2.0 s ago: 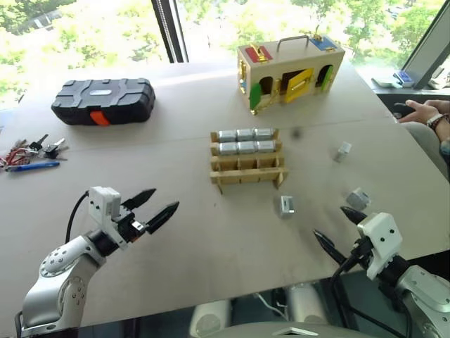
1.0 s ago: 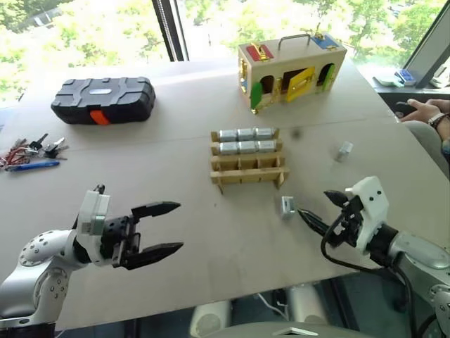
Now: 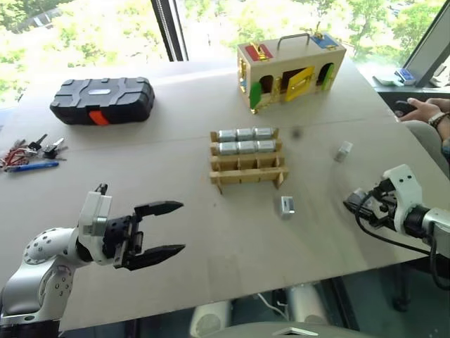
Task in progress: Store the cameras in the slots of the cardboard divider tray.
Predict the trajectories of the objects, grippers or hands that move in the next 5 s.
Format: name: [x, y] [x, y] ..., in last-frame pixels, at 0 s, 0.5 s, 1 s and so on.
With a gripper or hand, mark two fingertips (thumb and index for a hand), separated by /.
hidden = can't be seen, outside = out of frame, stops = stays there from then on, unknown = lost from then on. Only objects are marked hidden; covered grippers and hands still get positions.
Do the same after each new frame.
small silver camera: [359, 199] [340, 175] [236, 144] [224, 155] [222, 162] stops
small silver camera: [344, 151] [339, 148] hidden [339, 148] [339, 148] [339, 148] [339, 148] [339, 148] [339, 147] [305, 140] [244, 141]
left gripper: [184, 204]/[186, 246] [177, 202]/[181, 241] [154, 189]/[167, 216] [149, 198]/[163, 227] [145, 197]/[160, 228] [151, 191]/[166, 222] [166, 184]/[180, 215] [175, 181]/[188, 212] [175, 184]/[187, 215] [173, 186]/[186, 217] [164, 191]/[179, 220]
right gripper: [343, 202]/[359, 192] [329, 177]/[341, 168] [227, 151]/[233, 139] [217, 163]/[223, 149] [219, 171]/[222, 155] [243, 175]/[247, 145] [292, 154]/[311, 141] [321, 139]/[349, 137] [328, 142]/[347, 139] [298, 143]/[308, 134] [239, 149]/[243, 135]
human hand on the left: [408, 99]/[399, 120] [402, 97]/[393, 117] [403, 97]/[394, 117] [402, 96]/[393, 116] [405, 94]/[394, 114] [407, 93]/[396, 113] [408, 92]/[396, 113] [408, 92]/[397, 113] [408, 92]/[397, 113] [407, 92]/[396, 112] [404, 91]/[394, 111]

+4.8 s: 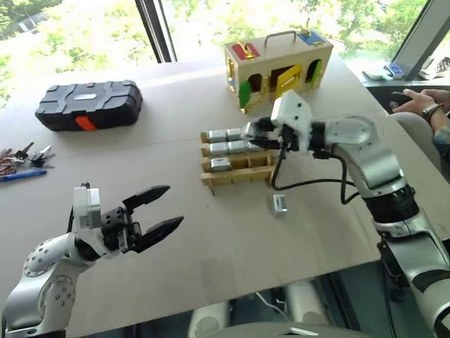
small silver camera: [250, 131] [236, 156] [239, 160] [241, 163] stops
small silver camera: [280, 205] [280, 205] [280, 205] [280, 205] [283, 205] [282, 205] [281, 205] [281, 205] [280, 204] [279, 202] [270, 164]
left gripper: [170, 187]/[184, 216] [155, 197]/[171, 227] [153, 200]/[169, 230] [150, 203]/[168, 233] [158, 201]/[174, 233] [167, 194]/[177, 227] [171, 196]/[178, 232] [172, 201]/[178, 237] [173, 201]/[180, 237] stops
right gripper: [246, 139]/[250, 125] [229, 165]/[233, 149] [232, 168]/[235, 152] [235, 174]/[234, 153] [247, 173]/[258, 138] [262, 190]/[281, 171] [263, 203]/[280, 190] [262, 209]/[276, 197] [268, 208]/[278, 197] [274, 207]/[281, 197] [267, 171]/[274, 159]
human hand on the left: [404, 91]/[393, 111] [406, 92]/[394, 111] [404, 91]/[393, 110] [402, 90]/[392, 110] [409, 92]/[397, 113] [408, 91]/[396, 111] [408, 90]/[396, 111] [409, 92]/[397, 112] [410, 93]/[397, 113] stops

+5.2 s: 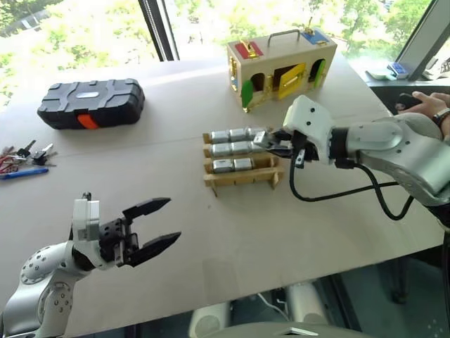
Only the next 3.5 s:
small silver camera: [263, 139] [260, 158] [263, 160] stops
left gripper: [172, 199]/[181, 232] [172, 201]/[183, 235] [171, 204]/[183, 239] [170, 208]/[183, 243] [170, 205]/[186, 237] [175, 188]/[191, 218] [176, 189]/[191, 218] [186, 180]/[207, 209]
right gripper: [262, 148]/[268, 134] [257, 165]/[262, 151] [261, 166]/[264, 152] [267, 168]/[267, 154] [271, 165]/[275, 145] [276, 155]/[295, 125] [265, 161]/[287, 137] [280, 168]/[302, 143]

